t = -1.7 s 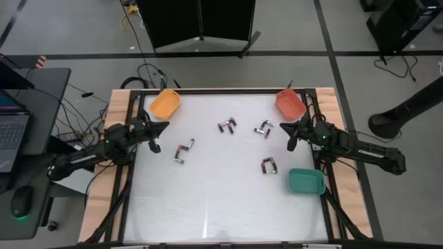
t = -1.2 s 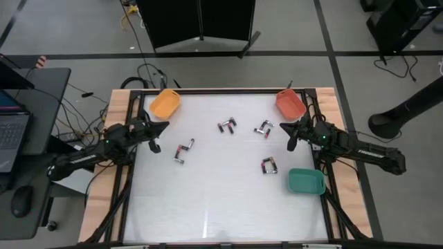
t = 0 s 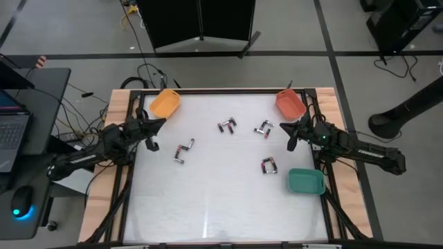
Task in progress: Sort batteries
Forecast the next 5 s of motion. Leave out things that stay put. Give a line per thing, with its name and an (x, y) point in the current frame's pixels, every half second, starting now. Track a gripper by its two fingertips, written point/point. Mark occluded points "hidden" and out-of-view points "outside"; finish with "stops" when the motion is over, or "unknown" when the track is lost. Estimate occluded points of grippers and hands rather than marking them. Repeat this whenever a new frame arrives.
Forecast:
silver and black battery: (179, 160) (179, 160) (179, 160) (179, 160) (179, 160) (179, 160) (179, 160) (179, 160) (179, 159) (180, 156) (182, 152)
robot's left gripper: (167, 120)/(167, 120) (177, 123)/(177, 123) (183, 129)/(183, 129) (171, 140)/(172, 140) (174, 147)/(180, 149) (174, 150)/(181, 152) (174, 149)/(181, 152) (172, 152)/(178, 154) (172, 153)/(173, 154) (171, 146)/(172, 147) (172, 117)/(173, 118)

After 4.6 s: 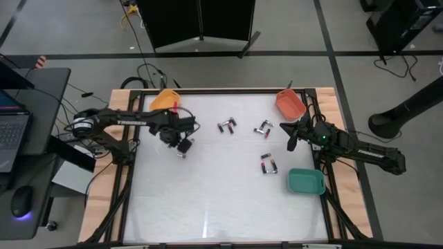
black and copper battery: (266, 156) (264, 153) (262, 148) (260, 144) (258, 139) (256, 136) (256, 136) (256, 136) (256, 136) (256, 136) hidden
robot's left gripper: (172, 141)/(174, 142) (169, 113)/(170, 114) (168, 107)/(169, 108) (166, 107)/(170, 108) (179, 94)/(181, 95) (211, 116)/(211, 116) (211, 126)/(210, 127) (215, 125)/(215, 125) stops
robot's right gripper: (280, 125)/(280, 124) (280, 125)/(280, 124) (280, 125)/(280, 124) (280, 125)/(280, 124) (280, 125)/(280, 124) (280, 124)/(280, 123) (282, 116)/(282, 115) (277, 112)/(277, 112) (261, 120)/(261, 118) (255, 136)/(255, 130) (255, 142)/(254, 136)

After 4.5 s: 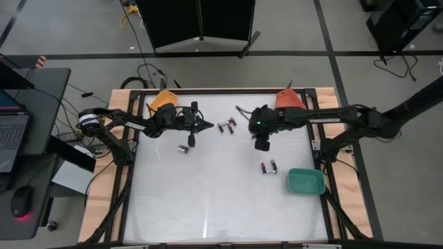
robot's left gripper: (214, 125)/(214, 125) (214, 125)/(214, 126) (214, 126)/(214, 126) (214, 126)/(214, 126) (214, 125)/(214, 125) (214, 125)/(214, 125) (214, 122)/(214, 122) (214, 119)/(214, 119) (214, 119)/(214, 119) (218, 120)/(218, 121) (224, 124)/(224, 128)
robot's right gripper: (255, 136)/(255, 130) (255, 142)/(254, 136) (254, 142)/(254, 136) (254, 141)/(254, 139) (252, 155)/(253, 153) (281, 176)/(282, 175) (300, 178)/(302, 177) (299, 178)/(301, 178) (296, 180)/(302, 178) (296, 171)/(301, 169) (293, 166)/(297, 164)

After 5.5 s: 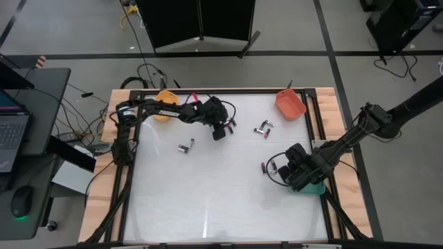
silver and black battery: (226, 123) (226, 123) (226, 123) (225, 122) (225, 120) (226, 117) (228, 116) (228, 119) (232, 121) (236, 123) (239, 124)
robot's left gripper: (225, 120)/(227, 126) (224, 119)/(226, 125) (224, 119)/(226, 124) (225, 119)/(226, 123) (224, 120)/(224, 121) (224, 113)/(225, 114) (229, 117)/(229, 118) (224, 120)/(223, 121) (230, 123)/(229, 124) (237, 124)/(236, 126) (240, 125)/(239, 127)
robot's right gripper: (292, 165)/(296, 162) (292, 165)/(296, 162) (291, 165)/(295, 162) (291, 164)/(295, 162) (291, 164)/(295, 162) (288, 163)/(291, 161) (264, 145)/(264, 145) (242, 131)/(243, 130) (237, 127)/(240, 120) stops

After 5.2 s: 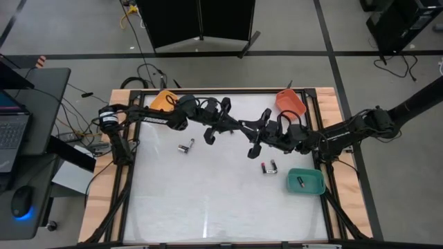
robot's left gripper: (240, 125)/(239, 127) (242, 123)/(240, 129) (238, 120)/(237, 125) (230, 119)/(229, 124) (221, 117)/(220, 122) (220, 117)/(220, 122) (220, 117)/(220, 122) (220, 119)/(220, 123) stops
robot's right gripper: (238, 124)/(239, 121) (241, 117)/(243, 114) (267, 96)/(269, 94) (280, 99)/(282, 97) (284, 105)/(286, 104) (284, 107)/(288, 105) (284, 105)/(288, 102) (267, 127)/(269, 122) (262, 137)/(265, 130) (241, 129)/(245, 124) (255, 127)/(257, 120)

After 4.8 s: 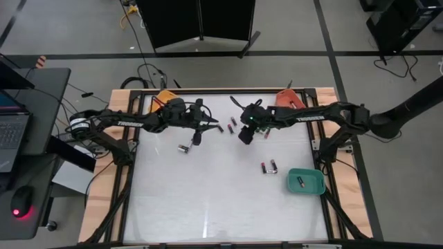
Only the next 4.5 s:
robot's right gripper: (242, 129)/(246, 124) (265, 127)/(265, 120) (264, 128)/(263, 122) (263, 128)/(261, 122) (264, 128)/(261, 122) (264, 126)/(261, 120) (264, 125)/(261, 121) stops

